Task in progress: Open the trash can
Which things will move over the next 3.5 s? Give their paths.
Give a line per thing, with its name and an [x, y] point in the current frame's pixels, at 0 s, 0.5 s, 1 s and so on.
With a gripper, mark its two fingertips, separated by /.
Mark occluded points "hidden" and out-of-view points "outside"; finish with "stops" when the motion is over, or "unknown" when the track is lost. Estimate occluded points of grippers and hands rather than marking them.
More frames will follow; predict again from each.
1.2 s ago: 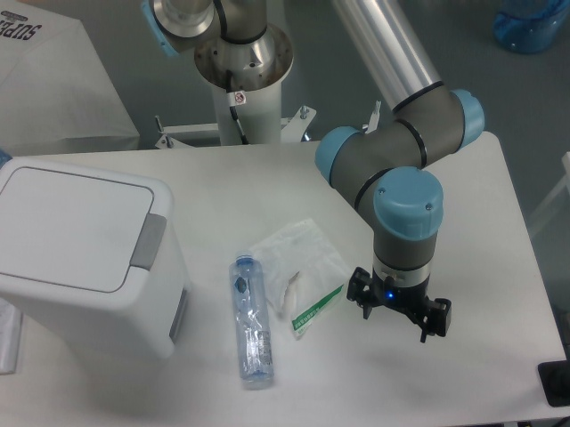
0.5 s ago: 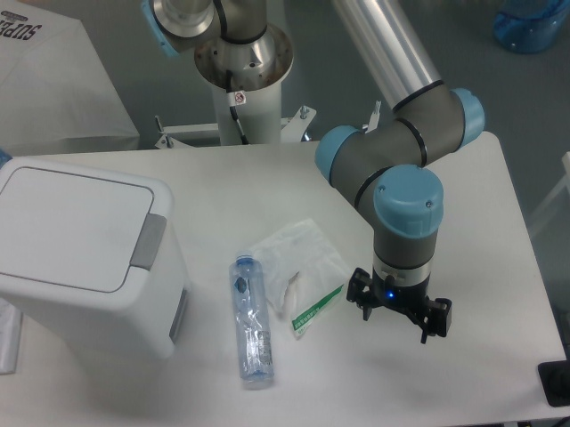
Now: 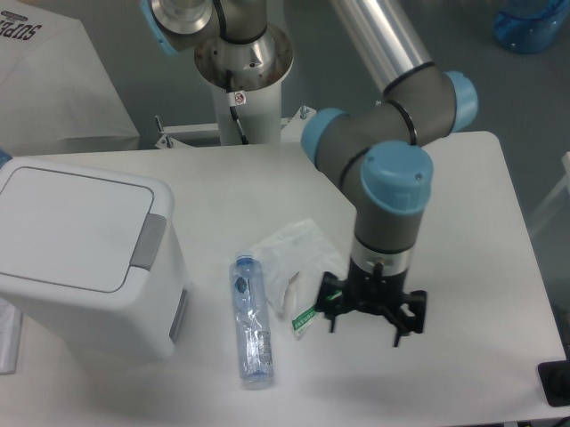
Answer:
white trash can lid: [73, 228] [73, 228] [73, 228] [73, 228] [20, 185] [5, 183] [4, 189] [4, 189]
gripper: [399, 340]/[340, 327] [312, 330]/[246, 318] [244, 268]/[175, 252] [221, 258]/[155, 241] [224, 266]/[159, 249] [224, 266]/[157, 248] [329, 301]/[262, 292] [413, 333]/[352, 324]

